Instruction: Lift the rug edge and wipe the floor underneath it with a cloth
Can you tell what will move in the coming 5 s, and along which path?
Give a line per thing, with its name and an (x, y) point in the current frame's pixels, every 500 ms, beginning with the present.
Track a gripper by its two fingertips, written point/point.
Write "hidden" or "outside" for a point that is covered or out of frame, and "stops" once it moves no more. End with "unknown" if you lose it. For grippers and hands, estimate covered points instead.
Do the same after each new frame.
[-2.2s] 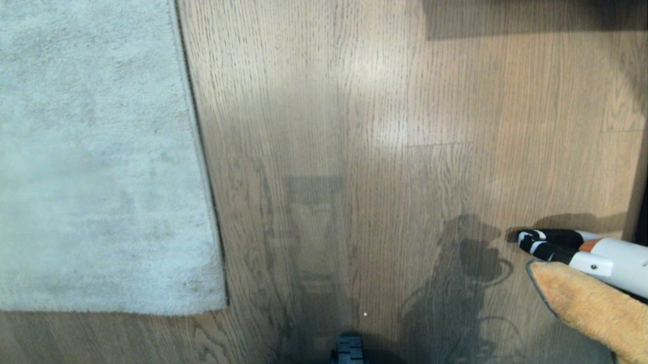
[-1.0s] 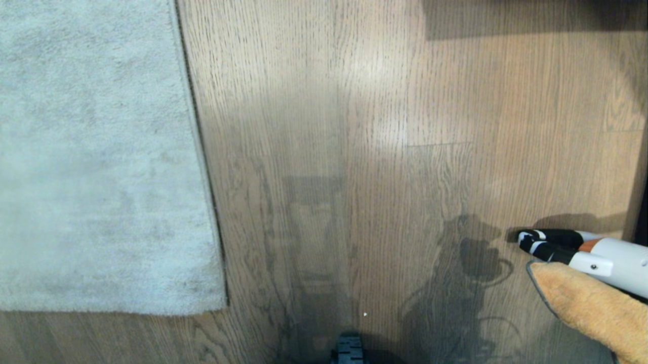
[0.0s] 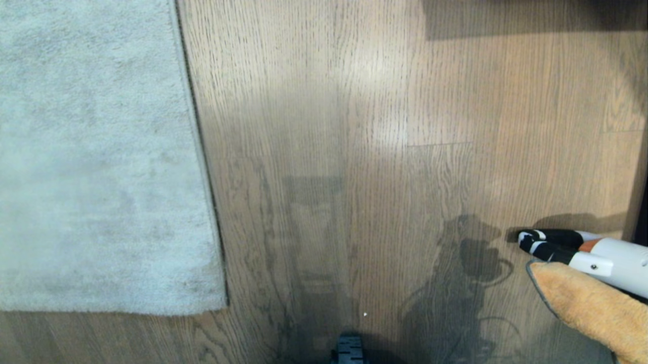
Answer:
robot's left gripper: outside outside outside (165, 320)/(166, 321) (199, 300)/(201, 300) (197, 298)/(217, 303) (181, 292)/(222, 300) (168, 289)/(217, 298) (159, 286)/(211, 295) (166, 272)/(218, 280) (171, 265)/(221, 272)

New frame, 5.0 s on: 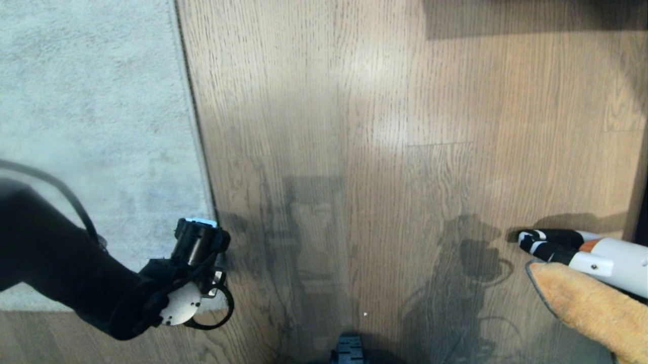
robot's left gripper: (171, 265)/(221, 272) (171, 265)/(220, 273) (177, 261)/(226, 269) (176, 255)/(224, 263) (183, 250)/(230, 257) (188, 250)/(237, 256) (186, 252)/(235, 259) (170, 258)/(220, 265) (162, 260)/(212, 267) (174, 249)/(224, 256) (169, 244)/(221, 250)

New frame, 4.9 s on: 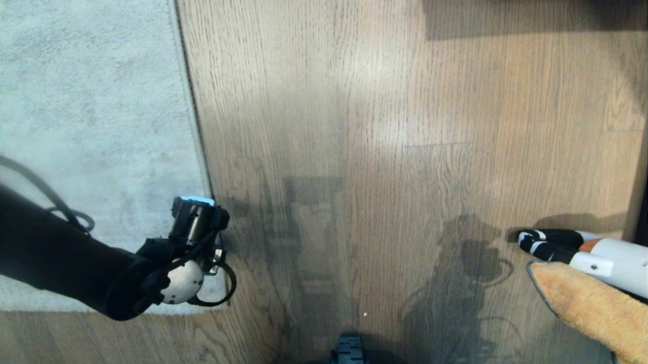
robot's left gripper: (171, 244)/(222, 250) (165, 249)/(216, 256) (180, 245)/(230, 250) (183, 244)/(232, 248) (170, 245)/(219, 253) (159, 243)/(209, 251) (153, 229)/(205, 236) (151, 215)/(204, 223) (152, 244)/(205, 256) (147, 273)/(200, 287) (138, 284)/(192, 297)

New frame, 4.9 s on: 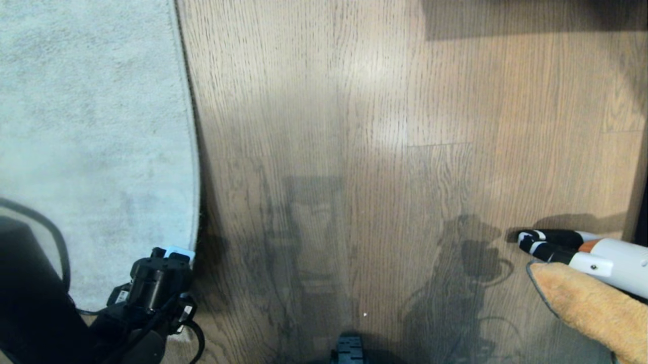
light gray rug: (97, 166) (97, 165) (97, 163) (96, 161) (94, 157) (93, 148) (91, 141) (88, 138) (85, 137) stops
robot's left gripper: (139, 284)/(193, 297) (139, 275)/(191, 289) (150, 279)/(184, 288) (159, 287)/(164, 288) (146, 283)/(151, 284) (115, 263)/(121, 264) (90, 251)/(97, 252) (71, 262)/(78, 263) (50, 277)/(57, 278) (22, 286)/(29, 287) (15, 287)/(23, 288)

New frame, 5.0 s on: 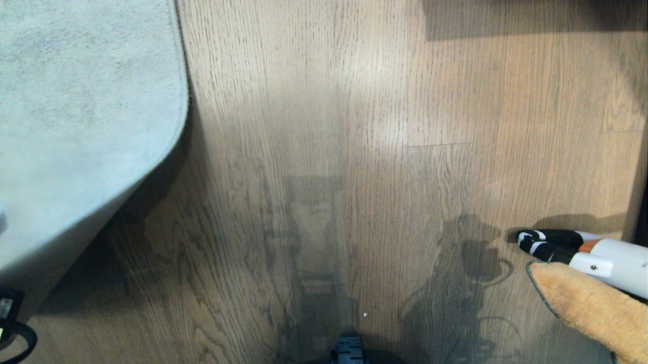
light gray rug: (81, 136) (81, 136) (81, 136) (81, 136) (81, 136) (81, 136) (81, 136) (83, 140) (87, 145) (91, 151) (92, 153)

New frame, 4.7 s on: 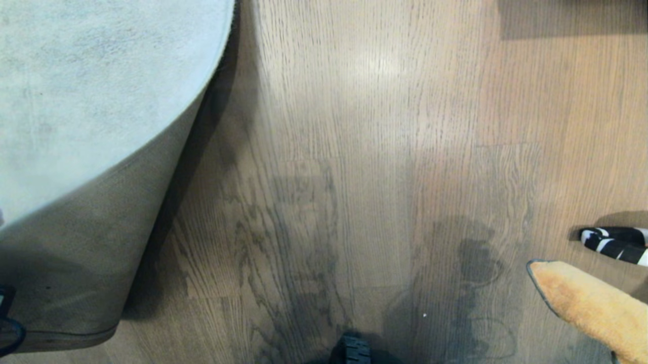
orange cloth: (609, 316) (609, 316) (607, 316) (602, 315) (588, 313) (556, 316) (504, 313) (431, 300) (361, 279) (299, 264) (271, 261)
robot's right gripper: outside outside outside outside outside (608, 350)/(609, 345) (552, 352)/(551, 345) (459, 319)/(458, 312) (371, 295)/(373, 289) (308, 271)/(312, 267) (272, 271)/(276, 267)

